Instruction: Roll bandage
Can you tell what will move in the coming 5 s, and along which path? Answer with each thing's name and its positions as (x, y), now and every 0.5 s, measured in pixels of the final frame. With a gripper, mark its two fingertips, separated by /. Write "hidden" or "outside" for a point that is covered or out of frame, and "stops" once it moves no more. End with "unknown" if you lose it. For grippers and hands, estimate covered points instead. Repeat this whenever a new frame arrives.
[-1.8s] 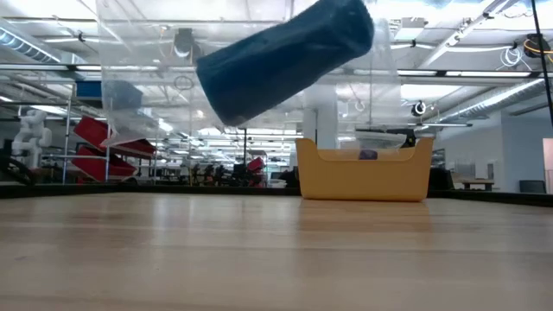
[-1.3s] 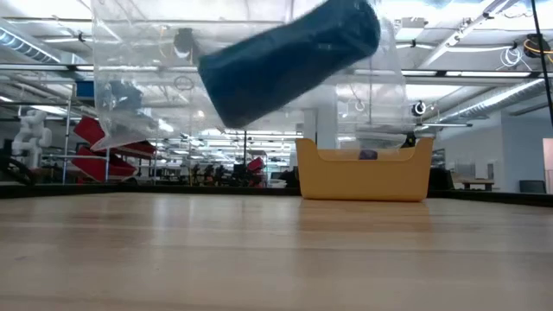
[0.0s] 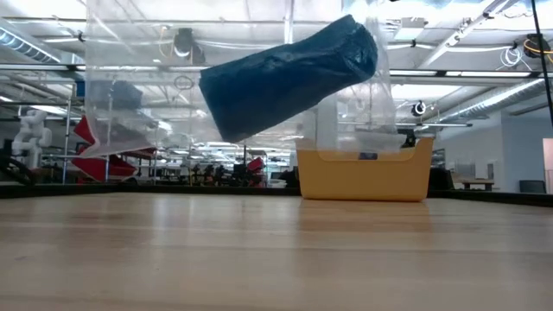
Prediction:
blue bandage roll: (287, 79) (308, 105) (315, 98) (314, 100) (314, 108) (317, 103) (321, 99) (335, 116) (337, 121) stops
clear plastic zip bag: (242, 69) (252, 81) (255, 83) (262, 84) (262, 88) (268, 88) (272, 87) (281, 96) stops

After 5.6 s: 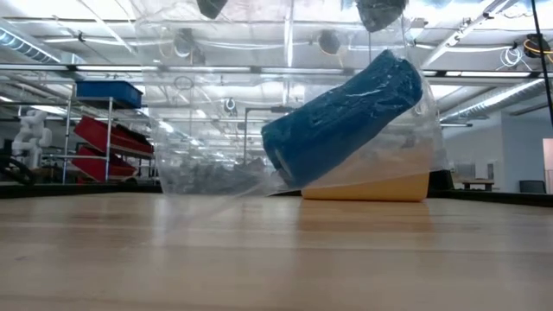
blue bandage roll: (340, 121) (341, 118) (336, 123) (307, 122) (302, 121) (279, 131) (283, 153) (287, 159) (283, 159) (279, 161) (274, 162)
clear plastic zip bag: (284, 100) (285, 95) (280, 97) (254, 95) (246, 96) (230, 104) (233, 112) (235, 114) (230, 115) (226, 116) (222, 113)

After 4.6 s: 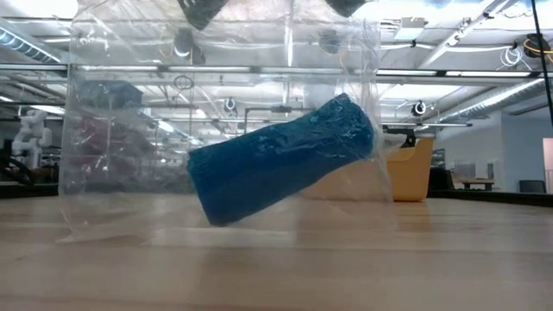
blue bandage roll: (278, 162) (273, 162) (273, 164) (276, 166) (282, 168) (290, 171) (289, 169) (288, 167) (290, 165) (305, 164) (289, 158)
clear plastic zip bag: (225, 116) (222, 113) (221, 113) (222, 115) (224, 119) (229, 123) (233, 116) (236, 109) (242, 104) (255, 107) (242, 102)

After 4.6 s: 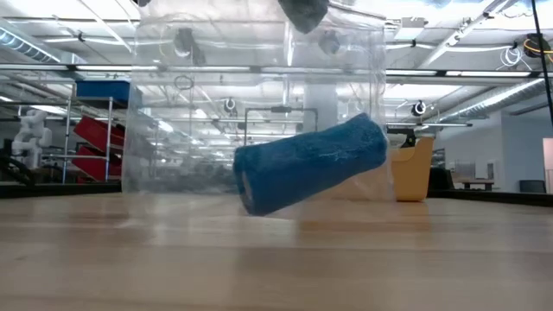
blue bandage roll: (308, 164) (285, 157) (263, 154) (274, 146) (331, 119) (362, 111) (365, 130) (367, 146) (367, 157) (367, 168) (366, 173)
clear plastic zip bag: (257, 108) (238, 101) (224, 97) (247, 96) (310, 89) (346, 90) (352, 109) (356, 126) (358, 138) (360, 151) (361, 157)
robot's left gripper: outside outside outside outside (270, 3)/(270, 3) (302, 22)/(302, 22) (314, 51)/(314, 51) (332, 90)/(332, 90) (337, 116)/(338, 115) (329, 126)/(334, 124) (320, 108)/(324, 104)
robot's right gripper: outside outside outside outside (375, 14)/(375, 14) (393, 31)/(393, 31) (389, 52)/(389, 52) (406, 95)/(406, 95) (405, 127)/(405, 127) (395, 127)/(397, 127) (390, 90)/(399, 93)

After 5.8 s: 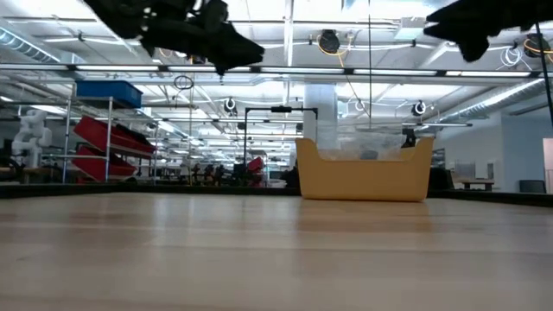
robot's left gripper: (264, 59)/(265, 53) (225, 67)/(226, 59) (211, 81)/(211, 74) (192, 81)/(192, 78) (178, 81)/(178, 80) (167, 74)/(166, 74) (154, 78)/(154, 78) (152, 89)/(152, 89) (152, 89)/(152, 88) (147, 92)/(147, 92) (149, 98)/(149, 98)
robot's right gripper: (425, 19)/(422, 30) (418, 38)/(414, 45) (420, 38)/(420, 39) (415, 53)/(415, 53) (416, 58)/(416, 58) (416, 58)/(416, 58) (422, 54)/(422, 54) (418, 52)/(418, 52) (415, 70)/(415, 70) (430, 56)/(430, 56) (429, 62)/(429, 62)

